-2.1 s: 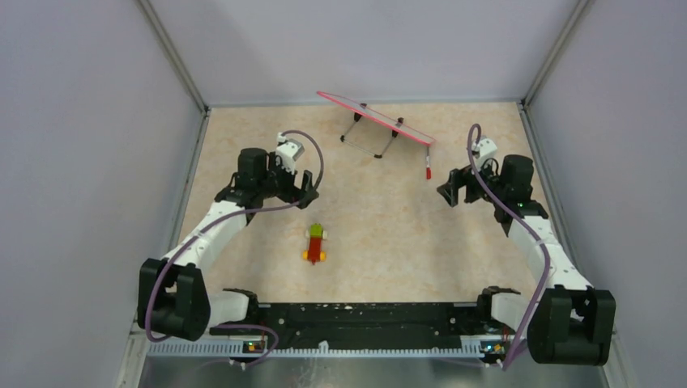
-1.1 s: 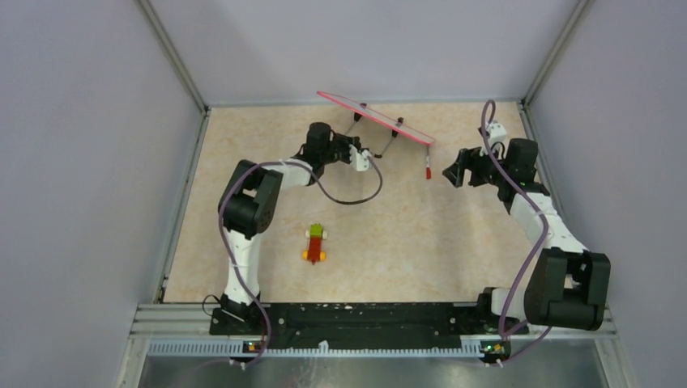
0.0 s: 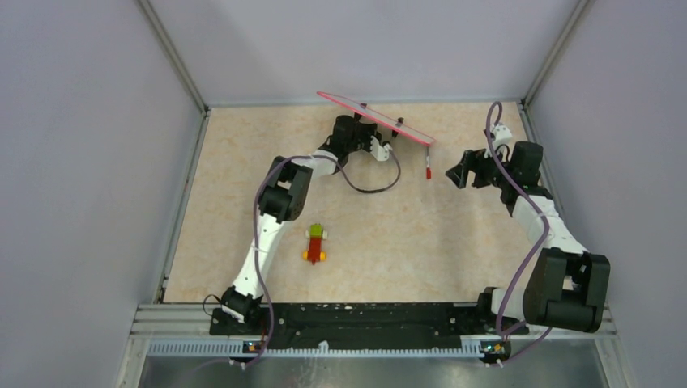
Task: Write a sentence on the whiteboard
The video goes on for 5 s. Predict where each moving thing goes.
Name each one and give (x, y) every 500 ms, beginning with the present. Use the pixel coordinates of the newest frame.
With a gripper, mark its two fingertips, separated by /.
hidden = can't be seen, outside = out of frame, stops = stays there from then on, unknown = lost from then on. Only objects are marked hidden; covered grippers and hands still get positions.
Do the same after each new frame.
red-framed whiteboard: (376, 119) (376, 122) (376, 130) (372, 139) (367, 145) (366, 147) (365, 148) (365, 148) (365, 148) (364, 147) (358, 144)
robot's left gripper: (376, 126)/(376, 126) (378, 126)/(378, 126) (380, 147)/(380, 147) (373, 170)/(373, 170) (373, 175)/(373, 177) (370, 170)/(370, 170) (389, 223)/(383, 237) (414, 153)/(424, 185) (368, 129)/(380, 152) (369, 144)/(371, 147) (358, 139)/(358, 139)
robot's right gripper: (448, 172)/(469, 167) (447, 173)/(468, 168) (446, 177)/(466, 169) (447, 182)/(464, 168) (447, 176)/(465, 163) (446, 178)/(464, 165) (445, 179)/(464, 167) (472, 165)/(494, 167) stops

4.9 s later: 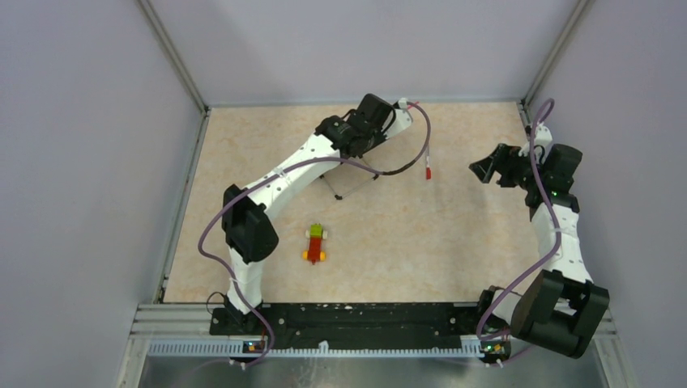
red-framed whiteboard: (359, 144) (355, 144) (352, 147) (348, 156) (348, 156) (348, 156) (348, 156) (348, 156) (348, 160) (350, 167) (371, 175)
toy brick car: (315, 243) (315, 243) (315, 243) (315, 243) (315, 243) (315, 243) (315, 243) (315, 243) (315, 243) (315, 243) (342, 254)
robot's left gripper: (358, 139)/(358, 139) (351, 140)/(351, 140) (343, 143)/(346, 147) (336, 125)/(360, 148) (269, 100)/(301, 110) (251, 126)/(277, 129) (277, 139)/(287, 141) (308, 139)/(316, 141) (310, 161)/(314, 163) (316, 182)/(318, 184) (334, 207)/(335, 207)
robot's right gripper: (472, 165)/(494, 166) (470, 166)/(492, 167) (465, 170)/(485, 170) (433, 179)/(451, 173) (388, 203)/(399, 190) (363, 211)/(371, 195) (386, 206)/(396, 188) (402, 209)/(414, 193) (404, 211)/(417, 195) (410, 208)/(423, 193) (420, 204)/(435, 192)

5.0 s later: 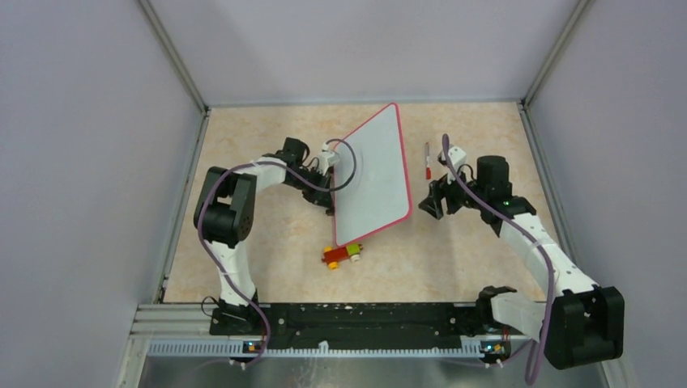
red-framed whiteboard: (371, 175) (393, 177) (402, 171) (412, 166) (420, 161) (420, 161) (420, 161) (420, 161) (413, 158) (396, 163) (383, 175)
toy brick car: (342, 254) (387, 261) (414, 249) (440, 237) (462, 226) (462, 226) (462, 226) (462, 226) (461, 221) stops
robot's left gripper: (333, 206)/(334, 207) (358, 222)/(358, 223) (391, 227)/(392, 228) (404, 217)/(409, 221) (370, 193)/(380, 202) (317, 163)/(335, 164) (311, 161)/(329, 159) (310, 159)/(329, 157) (308, 159)/(328, 158) (303, 161)/(323, 159) (288, 159)/(309, 156)
robot's right gripper: (420, 204)/(435, 192) (458, 190)/(475, 184) (477, 191)/(496, 189) (485, 190)/(505, 190) (439, 198)/(458, 193) (414, 214)/(434, 213) (408, 214)/(424, 213) (409, 213)/(419, 213) (413, 212)/(415, 212) (411, 212)/(412, 211) (403, 222)/(405, 222)

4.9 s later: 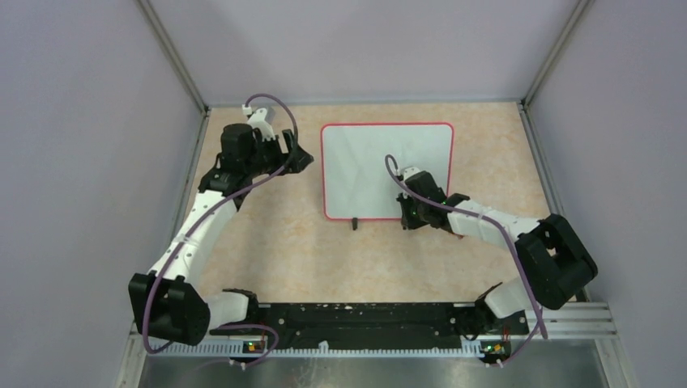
red-framed whiteboard: (388, 171) (353, 200) (346, 213) (344, 218) stops
white marker pen: hidden (427, 153) (427, 153) (427, 153) (427, 153) hidden (427, 153) (427, 153) (427, 153) (427, 142) (441, 48)
red marker cap: hidden (425, 166) (425, 166) (425, 166) (425, 166) hidden (425, 166) (425, 166) (425, 166) (428, 155) (436, 75)
robot's left gripper: (291, 159)/(311, 157) (259, 137)/(283, 132) (257, 139)/(281, 134) (258, 139)/(282, 135) (259, 140)/(283, 135) (260, 135)/(285, 133) (243, 129)/(271, 122) (239, 138)/(267, 128) (239, 140)/(267, 129) (241, 134)/(269, 126) (268, 97)/(291, 104)
robot's right gripper: (404, 221)/(406, 221) (396, 234)/(397, 233) (392, 243)/(393, 242) (392, 250)/(393, 249) (385, 263)/(394, 247) (391, 193)/(408, 170) (422, 142)/(438, 140) (422, 146)/(435, 146) (423, 156)/(430, 156) (426, 149)/(427, 149) (439, 51)/(440, 51)

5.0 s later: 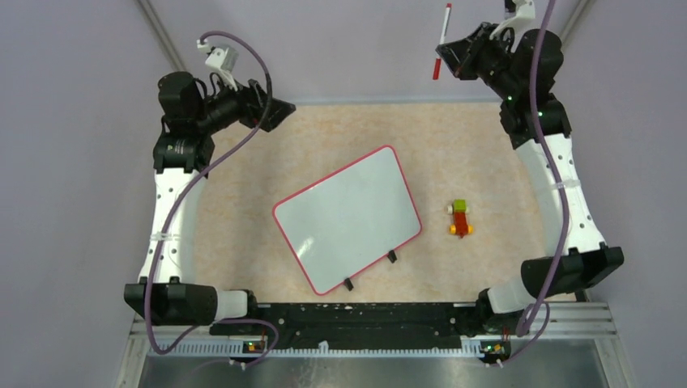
white marker pen: (442, 41) (407, 65) (382, 80) (380, 80) (351, 98) (367, 146) (382, 163) (393, 158) (409, 141) (424, 124) (425, 145)
red marker cap: (437, 69) (401, 92) (377, 106) (369, 104) (336, 118) hidden hidden hidden hidden hidden hidden
robot's left gripper: (272, 96)/(294, 105) (342, 107)/(355, 122) (373, 110)/(387, 122) (380, 111)/(380, 111) (344, 125)/(344, 126) (344, 163)/(344, 164) (358, 171)/(358, 172) (363, 173)/(363, 174) (361, 173)/(361, 174) (326, 157)/(326, 158) (255, 159)/(256, 159)
robot's right gripper: (438, 48)/(439, 48) (398, 76)/(399, 76) (380, 87)/(381, 87) (373, 90)/(378, 91) (416, 116)/(433, 110) (396, 156)/(403, 143) (377, 168)/(382, 161) (374, 164)/(377, 161) (374, 164)/(375, 164) (418, 122)/(419, 122) (422, 142)/(422, 142)

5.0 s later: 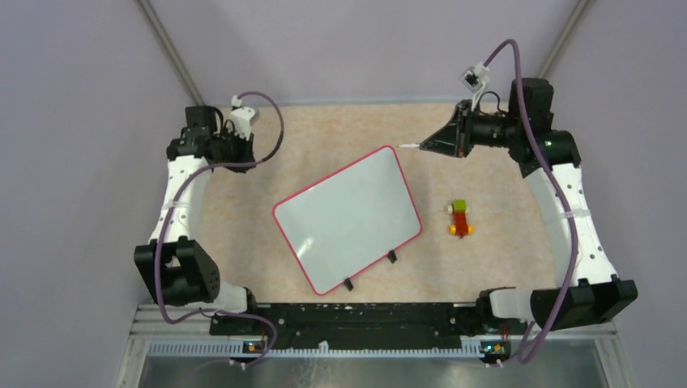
white marker pen: (425, 147) (417, 176) (405, 186) (404, 188) (404, 189) (402, 190) (395, 191) (388, 193) (384, 191) (376, 196) (368, 200)
robot's left gripper: (254, 163)/(255, 164) (257, 210)/(258, 211) (262, 222)/(263, 222) (264, 223)/(266, 224) (263, 223)/(268, 224) (264, 222)/(270, 223) (255, 195)/(274, 198) (252, 149)/(269, 157) (309, 163)/(313, 170) (337, 183)/(338, 184) (335, 176)/(337, 180)
robot's right gripper: (421, 144)/(422, 143) (413, 175)/(414, 175) (403, 185)/(404, 185) (402, 186)/(403, 186) (402, 188)/(403, 188) (402, 188)/(403, 187) (402, 186)/(403, 185) (391, 188)/(391, 187) (381, 190)/(382, 189) (375, 193)/(375, 191) (360, 204)/(360, 202)

